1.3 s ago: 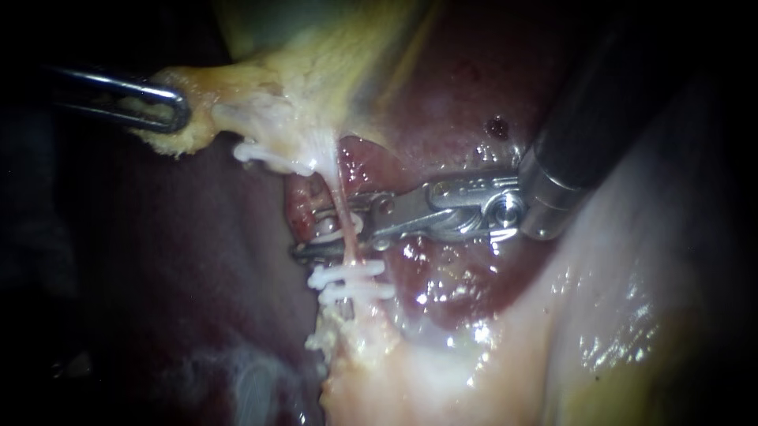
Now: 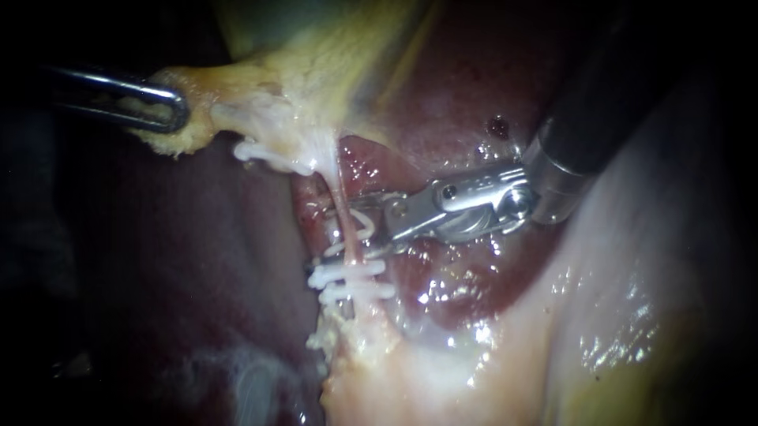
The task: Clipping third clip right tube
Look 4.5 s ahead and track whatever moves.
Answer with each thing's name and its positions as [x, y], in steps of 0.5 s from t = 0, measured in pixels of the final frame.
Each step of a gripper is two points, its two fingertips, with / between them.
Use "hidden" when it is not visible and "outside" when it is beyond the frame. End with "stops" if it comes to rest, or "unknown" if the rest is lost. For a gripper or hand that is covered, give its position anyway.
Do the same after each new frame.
white plastic surgical clip: [351, 226] [397, 208] [404, 206] [375, 208] [344, 209] [322, 211] [316, 210] [315, 207] stops
right gripper: [324, 207]/[316, 262] [369, 184]/[361, 246] [371, 179]/[366, 241] [339, 183]/[332, 244] [307, 187]/[299, 244] [284, 189]/[278, 245] [274, 192]/[270, 243] [273, 194]/[270, 232] [272, 197]/[269, 221] [271, 199]/[269, 214]

